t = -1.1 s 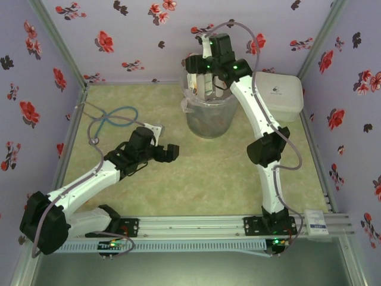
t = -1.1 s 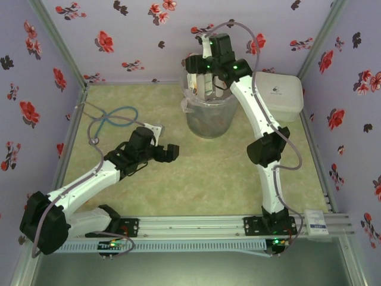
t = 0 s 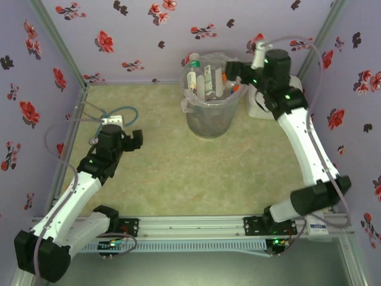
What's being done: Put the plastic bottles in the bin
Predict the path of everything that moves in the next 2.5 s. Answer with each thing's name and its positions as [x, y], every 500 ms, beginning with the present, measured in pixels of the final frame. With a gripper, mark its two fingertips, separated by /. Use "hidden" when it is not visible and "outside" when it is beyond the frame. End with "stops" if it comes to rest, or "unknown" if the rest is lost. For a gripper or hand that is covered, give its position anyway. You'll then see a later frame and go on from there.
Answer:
robot's left gripper: [112, 134]/[135, 131] [91, 149]/[113, 142] [95, 144]/[117, 139] [97, 137]/[119, 133] [101, 137]/[121, 133] [101, 136]/[121, 133]
robot's right gripper: [235, 57]/[259, 59] [272, 117]/[294, 124] [267, 128]/[287, 136] stops

